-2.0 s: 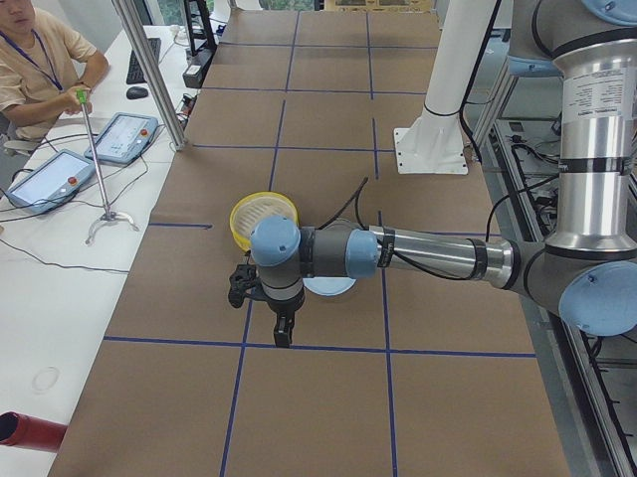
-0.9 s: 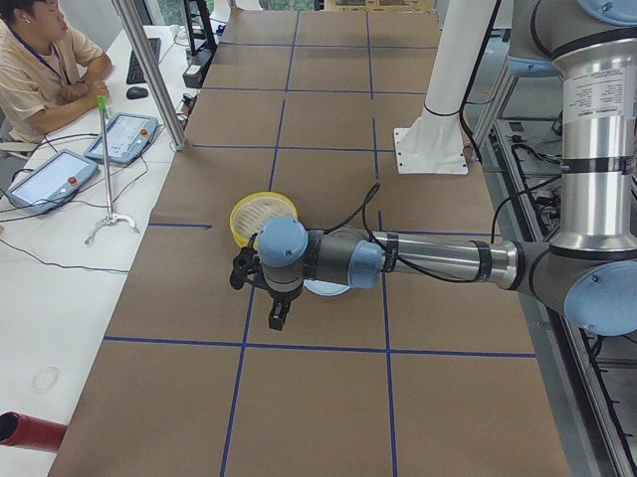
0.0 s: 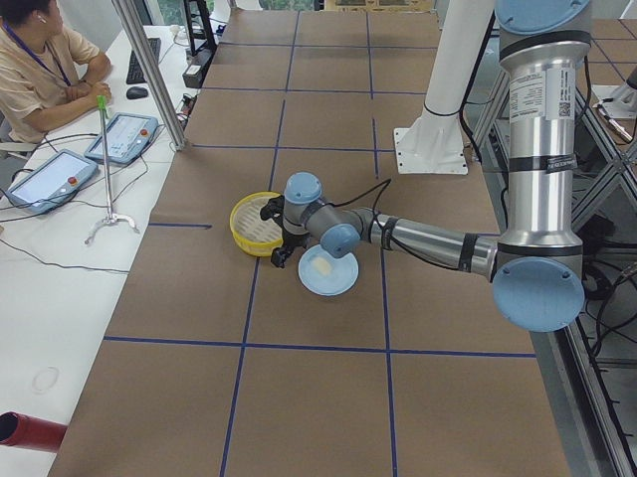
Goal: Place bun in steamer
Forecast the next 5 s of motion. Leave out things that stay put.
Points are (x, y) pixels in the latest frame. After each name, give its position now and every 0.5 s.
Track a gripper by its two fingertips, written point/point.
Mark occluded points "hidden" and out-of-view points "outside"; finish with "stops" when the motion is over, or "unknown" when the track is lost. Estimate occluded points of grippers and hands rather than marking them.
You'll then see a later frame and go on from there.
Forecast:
pale cream bun: (321, 266) (321, 266) (321, 266) (321, 266) (321, 266) (322, 266) (322, 266) (316, 255) (307, 237) (297, 220) (281, 220)
black robot gripper: (277, 267)/(281, 260) (289, 269)/(294, 262) (302, 272)/(306, 264) (307, 274)/(313, 266) (310, 277)/(316, 267) (313, 277)/(316, 268) (316, 275)/(314, 268) (312, 262)/(307, 256) (302, 244)/(299, 238) (293, 226)/(291, 221) (278, 227)/(275, 222)

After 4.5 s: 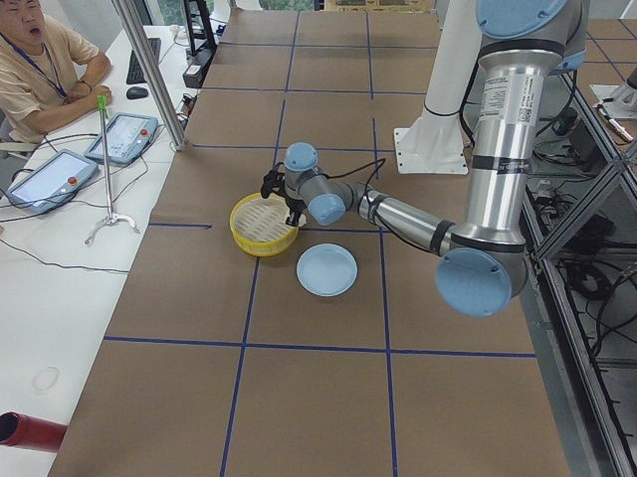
pale cream bun: (298, 220) (281, 220) (265, 221) (265, 221) (265, 221) (265, 221) hidden hidden hidden (265, 221) (265, 221)
black robot gripper: (294, 226)/(292, 221) (279, 227)/(276, 222) (264, 228)/(260, 223) (261, 229)/(259, 222) (259, 230)/(259, 221) (256, 232)/(258, 222) (244, 252)/(247, 243) (233, 273)/(236, 265) (249, 320)/(252, 311) (275, 362)/(277, 353) (277, 356)/(280, 348)

